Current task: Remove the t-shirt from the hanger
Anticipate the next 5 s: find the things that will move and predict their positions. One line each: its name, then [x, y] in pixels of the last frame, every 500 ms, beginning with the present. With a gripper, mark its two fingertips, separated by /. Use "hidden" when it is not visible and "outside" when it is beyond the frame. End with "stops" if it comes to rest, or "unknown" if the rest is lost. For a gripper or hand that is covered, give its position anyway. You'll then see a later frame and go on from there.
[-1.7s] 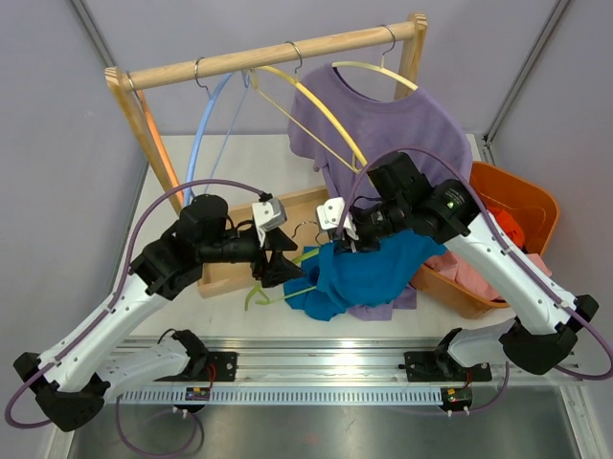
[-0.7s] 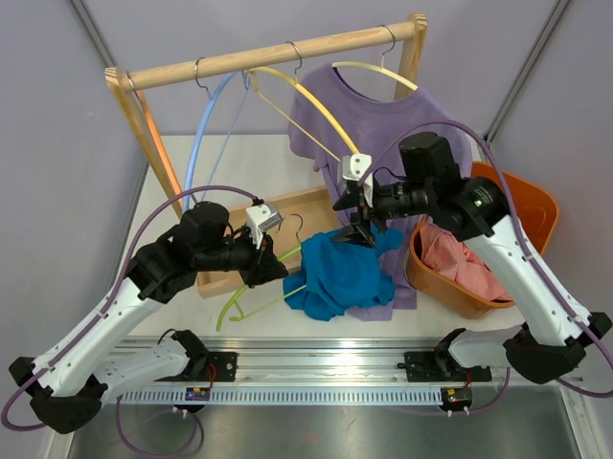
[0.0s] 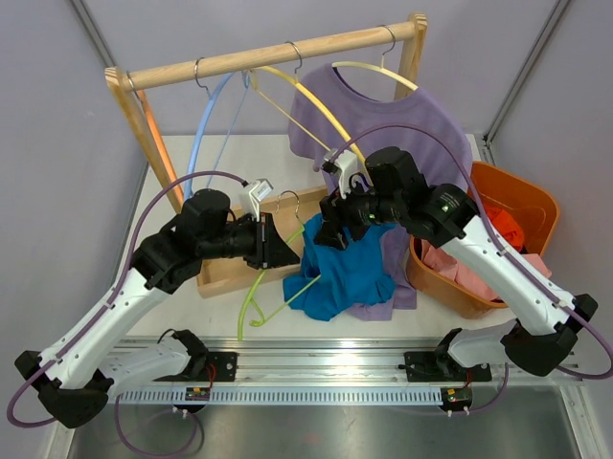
teal t-shirt: [340, 268] [339, 265] [339, 271] [339, 281] stops
green hanger: [292, 264] [283, 266] [263, 262] [263, 258] [281, 265] [310, 262] [339, 260] [370, 257] [387, 248] [387, 248] [378, 254]
robot's left gripper: [297, 257]/[299, 258] [288, 263]/[290, 264] [239, 266]/[241, 270] [235, 264]/[236, 268] [261, 265]/[261, 269] [283, 257]/[283, 262] [296, 232]/[300, 261] [264, 203]/[293, 228] [249, 208]/[280, 228] stops
robot's right gripper: [316, 240]/[329, 225] [326, 215]/[326, 215] [372, 237]/[372, 237] [364, 272]/[365, 251] [384, 283]/[378, 252] [366, 276]/[361, 249] [376, 267]/[375, 264] [414, 273]/[416, 271] [411, 269]/[413, 267] [406, 272]/[408, 270] [394, 288]/[395, 286]

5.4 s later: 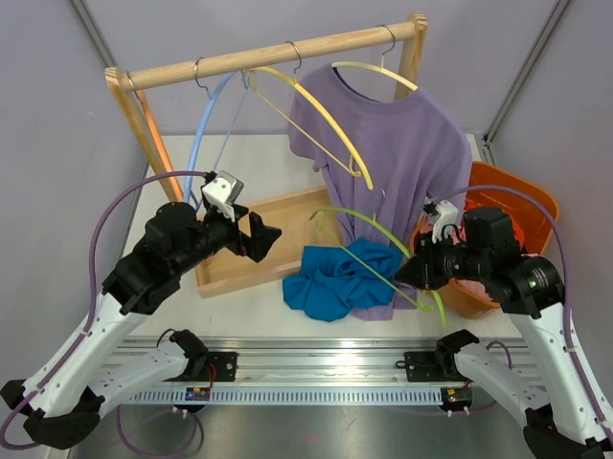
teal t-shirt: [341, 281] [341, 281] [341, 281] [341, 281] [341, 281] [341, 281] [347, 276] [357, 266] [368, 255] [390, 229] [478, 161]
green hanger: [378, 254] [372, 177] [359, 132] [354, 95] [343, 95] [344, 114] stops
robot's left gripper: [249, 210]/[280, 230] [248, 210]/[279, 230] [240, 211]/[272, 231] [241, 212]/[273, 232] [276, 236]/[299, 262] [325, 255]/[343, 285] [334, 275]/[345, 291] [341, 266]/[341, 267] [367, 235]/[367, 237] [389, 184]/[394, 201] [286, 153]/[314, 200]
robot's right gripper: [396, 275]/[398, 274] [393, 203]/[395, 201] [381, 156]/[383, 154] [377, 123]/[379, 121] [361, 137]/[363, 135] [360, 156]/[381, 133] [399, 189]/[425, 168] [400, 257]/[411, 222] [382, 272]/[378, 232] [372, 241]/[371, 238] [477, 139]/[481, 136]

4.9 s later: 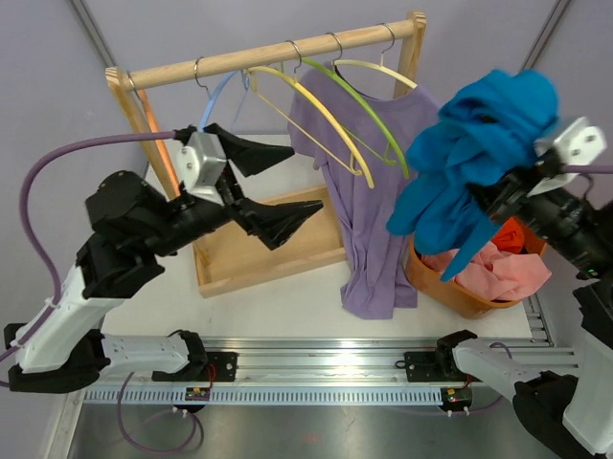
teal t-shirt: [472, 164] [515, 143] [518, 163] [493, 213] stops
purple t-shirt: [382, 177] [382, 177] [382, 177] [382, 177] [382, 177] [382, 177] [382, 177] [383, 178] [380, 169] [394, 187] [415, 243]
cream hanger: [379, 93] [379, 93] [379, 93] [379, 93] [379, 93] [379, 93] [379, 93] [378, 92] [380, 76] [391, 103] [409, 189]
robot's left gripper: [297, 151]/[324, 200] [284, 191]/[312, 230] [270, 203]/[297, 241] [276, 212]/[303, 247] [284, 213]/[310, 247] [285, 214]/[313, 247] [283, 218]/[311, 247] [283, 220]/[312, 249] [282, 224]/[310, 252] stops
robot's right gripper: [453, 158]/[457, 155] [539, 76]/[544, 76] [483, 187]/[486, 187] [476, 229]/[480, 230] [495, 168]/[533, 159] [423, 125]/[451, 93] [411, 100]/[425, 89] [412, 102]/[416, 99] [419, 80]/[423, 77] [426, 111]/[430, 108] [440, 195]/[445, 193]

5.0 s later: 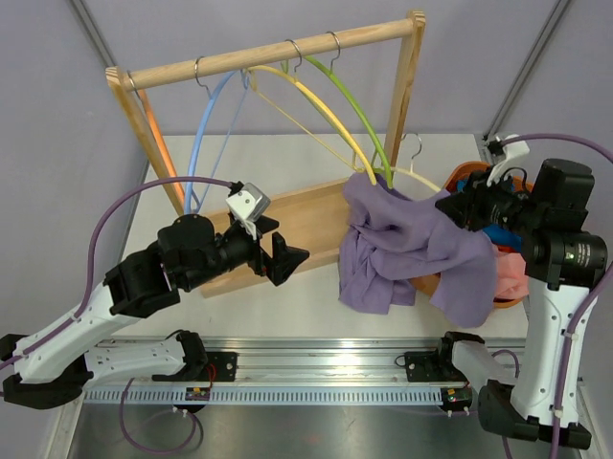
green hanger: [343, 117] [344, 117] [345, 116] [345, 116] [344, 116] [344, 117] [342, 118] [346, 115] [343, 116] [347, 113] [347, 103]
purple t-shirt: [417, 247] [405, 266] [398, 272] [394, 270] [391, 268] [392, 268] [385, 270] [343, 265] [343, 277] [342, 272] [335, 260]
cream hanger: [410, 195] [392, 241] [379, 263] [371, 263] [364, 259] [360, 260] [353, 258] [320, 249] [319, 253] [318, 247] [313, 235]
robot's left gripper: [279, 224]/[308, 252] [274, 231]/[303, 258] [274, 238]/[303, 264] [303, 243]/[323, 278] [301, 217]/[323, 251] [324, 244]/[329, 264] [320, 262]/[321, 265] [295, 259]/[297, 261] [310, 259]/[312, 260] [305, 259]/[307, 260] [284, 255]/[286, 257]
robot's right gripper: [439, 201]/[443, 200] [417, 256]/[420, 255] [393, 272]/[395, 271] [378, 261]/[379, 259] [373, 259]/[374, 256] [373, 264]/[374, 261] [369, 255]/[370, 249] [359, 221]/[369, 201] [338, 232]/[358, 216] [347, 210]/[347, 210] [402, 182]/[402, 182]

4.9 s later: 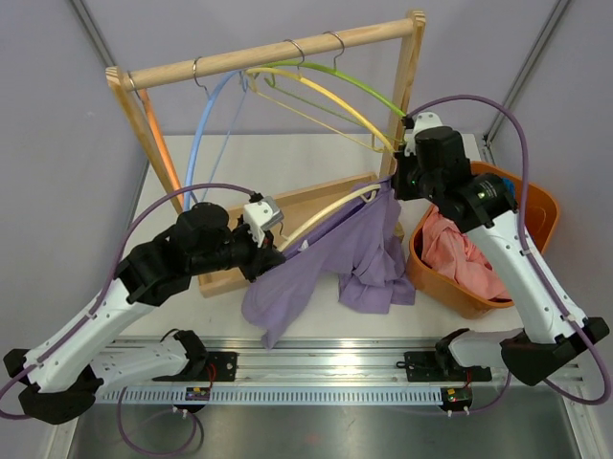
green hanger: [347, 102] [346, 108] [346, 113] stops
purple t-shirt: [335, 259] [335, 263] [335, 268] [335, 272] [334, 276] [333, 280] [333, 277] stops
cream hanger: [312, 236] [316, 229] [320, 222] [333, 232] [347, 243] [361, 253] [367, 250] [374, 246] [390, 241] [402, 244] [405, 248]
robot's left gripper: [282, 257]/[284, 259] [282, 255]/[284, 258] [278, 251]/[279, 254] [298, 249]/[300, 252] [314, 252]/[314, 255] [323, 250]/[323, 253] [292, 214]/[317, 236] [293, 230]/[313, 236] [292, 241]/[292, 241] [284, 243]/[284, 243] [281, 240]/[281, 240]
robot's right gripper: [396, 181]/[396, 181] [403, 193]/[403, 193] [406, 210]/[406, 210] [406, 215]/[421, 205] [381, 265]/[378, 230] [372, 251]/[372, 250] [387, 247]/[388, 245] [388, 242]/[389, 240] [405, 235]/[406, 233] [415, 244]/[417, 242] [419, 248]/[420, 246]

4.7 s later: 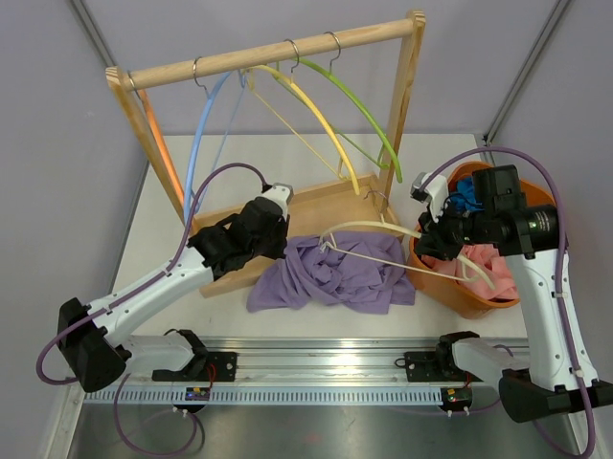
purple t-shirt: [333, 273] [333, 273] [333, 273] [333, 273] [333, 273] [333, 273] [333, 273] [333, 273] [334, 273] [351, 260] [370, 241]
cream hanger: [403, 249] [406, 247] [420, 227] [430, 180] [413, 132] [401, 102] [399, 93] [394, 98] [390, 97] [384, 100] [383, 101]
robot's left gripper: [284, 242]/[285, 242] [281, 241]/[281, 241] [281, 240]/[285, 242] [273, 238]/[298, 247] [280, 235]/[308, 250] [277, 239]/[305, 255] [282, 245]/[308, 263] [296, 258]/[321, 281] [308, 267]/[315, 272] [331, 256]/[332, 256] [386, 215]/[386, 216]
robot's right gripper: [417, 248]/[418, 246] [421, 245]/[422, 243] [427, 226]/[429, 225] [441, 180]/[443, 178] [425, 136]/[427, 134] [411, 106]/[414, 104] [406, 95]/[409, 94] [394, 109]/[424, 91] [426, 175]/[455, 152] [402, 269]/[407, 231] [368, 277]/[363, 244]

